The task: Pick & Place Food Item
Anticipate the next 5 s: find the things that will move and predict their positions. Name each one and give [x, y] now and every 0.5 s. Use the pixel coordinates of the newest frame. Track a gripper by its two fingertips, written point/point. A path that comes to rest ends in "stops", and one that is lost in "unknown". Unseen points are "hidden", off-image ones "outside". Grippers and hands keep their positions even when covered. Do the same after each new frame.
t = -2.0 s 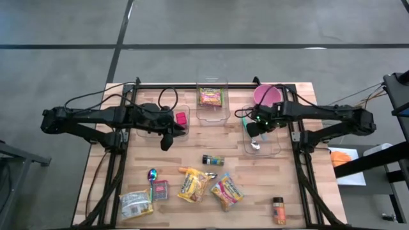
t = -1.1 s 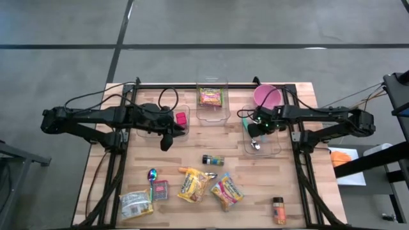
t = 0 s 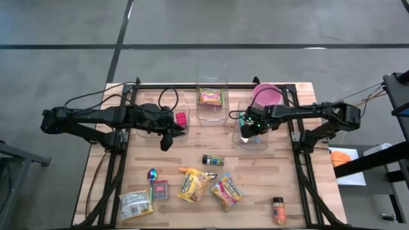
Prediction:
robot's right gripper: [253, 134]/[253, 133] [253, 133]/[253, 133] [250, 134]/[256, 132] [252, 133]/[259, 131] [264, 145]/[273, 142] [273, 177]/[283, 175] [269, 200]/[280, 198] [276, 208]/[286, 205] [277, 212]/[286, 208] [275, 211]/[284, 207] [272, 212]/[280, 208]

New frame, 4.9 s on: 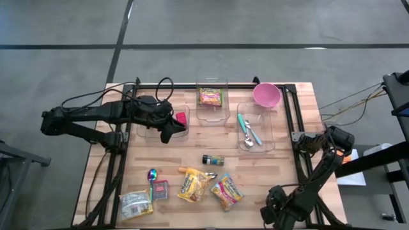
orange spice bottle with black cap: hidden hidden hidden [253, 199] [244, 179] [229, 162] [218, 159] [213, 161] [211, 162] stops
robot's left gripper: [185, 126]/[186, 129] [185, 126]/[186, 129] [185, 127]/[186, 130] [188, 132]/[188, 135] [194, 134]/[191, 142] [204, 138]/[200, 149] [207, 141]/[203, 153] [207, 147]/[203, 158] [209, 150]/[205, 159] stops
robot's right gripper: [272, 212]/[281, 208] [273, 211]/[278, 208] [265, 212]/[268, 210] [254, 206]/[257, 203] [240, 175]/[243, 171] [227, 160]/[229, 156] [213, 161]/[215, 157] [209, 162]/[210, 158] [207, 163]/[208, 159] stops

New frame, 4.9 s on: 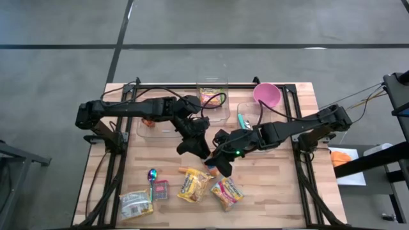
orange spice bottle with black cap: [210, 163] [209, 164] [201, 155] [180, 134] [164, 118] hidden hidden hidden hidden hidden [165, 123]
robot's left gripper: [208, 153]/[206, 158] [207, 153]/[205, 158] [200, 142]/[199, 148] [168, 112]/[172, 118] [161, 111]/[166, 117] [163, 112]/[168, 118] [162, 112]/[168, 116] [161, 114]/[167, 119] [161, 114]/[167, 119] [159, 113]/[169, 121] [160, 106]/[170, 114]
robot's right gripper: [206, 163]/[207, 159] [205, 166]/[207, 157] [206, 165]/[209, 154] [213, 162]/[218, 151] [219, 158]/[225, 147] [228, 153]/[234, 143] stops

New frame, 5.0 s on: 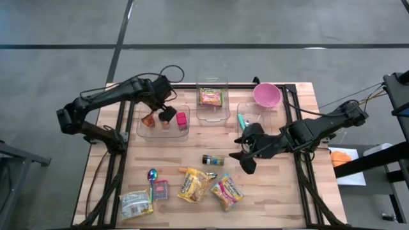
green spice jar with blue label: [213, 160] [213, 160] [213, 160] [213, 160] [213, 160] [213, 160] [210, 157] [204, 150] [202, 143] stops
robot's left gripper: [160, 106]/[170, 114] [168, 107]/[175, 115] [170, 117]/[176, 124] [168, 117]/[174, 125] [166, 120]/[172, 128] [174, 118]/[178, 127] [174, 119]/[178, 128] [178, 122]/[179, 133] [189, 129]/[188, 141] [195, 134]/[194, 146] [198, 138]/[196, 150]
robot's right gripper: [230, 155]/[234, 142] [224, 156]/[228, 142] [220, 163]/[219, 149] [218, 168]/[216, 155] [216, 166]/[215, 154] [219, 167]/[218, 159] [217, 166]/[217, 159] [209, 158]/[210, 152] [204, 153]/[207, 147] [201, 152]/[203, 146] [199, 152]/[201, 146]

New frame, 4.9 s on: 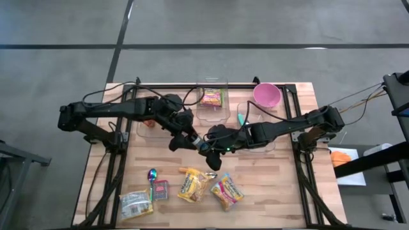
green spice jar with blue label: [201, 144] [200, 147] [199, 148] [199, 148] [197, 146] [191, 140] [173, 124] hidden hidden hidden hidden
robot's left gripper: [198, 137]/[196, 149] [197, 141]/[194, 151] [197, 143]/[194, 150] [196, 143]/[194, 150] [196, 143]/[194, 150] [187, 133]/[188, 140] [169, 118]/[172, 125] [163, 118]/[167, 124] [164, 123]/[168, 129] [166, 126]/[169, 134] [168, 126]/[171, 134]
robot's right gripper: [199, 152]/[201, 146] [199, 155]/[201, 149] [199, 157]/[201, 151] [199, 158]/[200, 151] [198, 160]/[201, 148] [198, 161]/[202, 148] [201, 158]/[207, 146] [213, 149]/[221, 138] [228, 144]/[237, 136] stops

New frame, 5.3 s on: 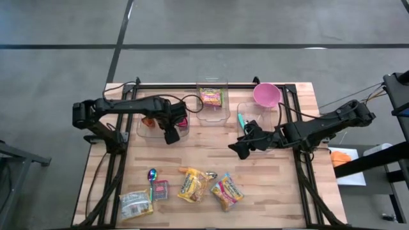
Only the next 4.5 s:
robot's left gripper: [169, 127]/[172, 134] [170, 126]/[173, 135] [169, 123]/[174, 135] [171, 114]/[177, 127] [184, 118]/[189, 131] [190, 132]/[191, 147] [191, 139]/[189, 153] [190, 141]/[187, 154] stops
robot's right gripper: [228, 146]/[237, 139] [228, 146]/[237, 139] [229, 148]/[237, 141] [230, 153]/[238, 147] [229, 167]/[238, 160] [224, 186]/[233, 175] [224, 180]/[234, 171] [222, 180]/[232, 172] [223, 180]/[229, 175] [226, 178]/[226, 178]

